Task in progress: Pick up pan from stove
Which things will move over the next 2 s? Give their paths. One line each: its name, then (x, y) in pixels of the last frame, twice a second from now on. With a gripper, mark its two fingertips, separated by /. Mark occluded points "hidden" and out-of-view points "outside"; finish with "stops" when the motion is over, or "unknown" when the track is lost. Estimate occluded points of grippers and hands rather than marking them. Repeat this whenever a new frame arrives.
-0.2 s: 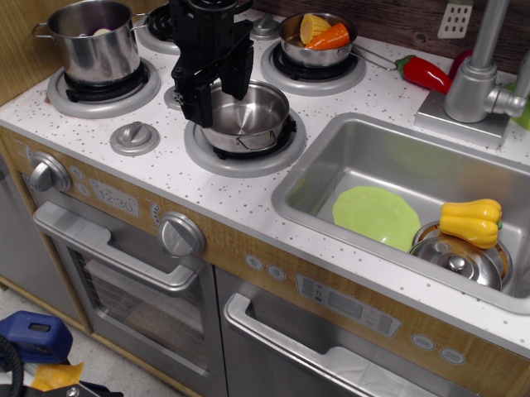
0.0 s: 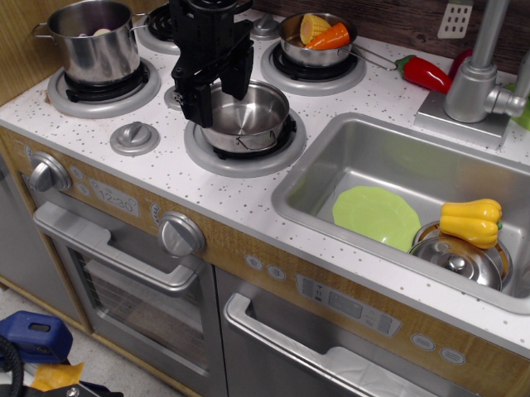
small empty steel pan: (243, 116) (243, 116) (243, 116) (239, 89) (236, 74)
black robot gripper: (205, 127)/(239, 99) (207, 150)/(240, 123) (223, 158)/(235, 137) (217, 126)/(228, 107) (213, 108)/(224, 88)

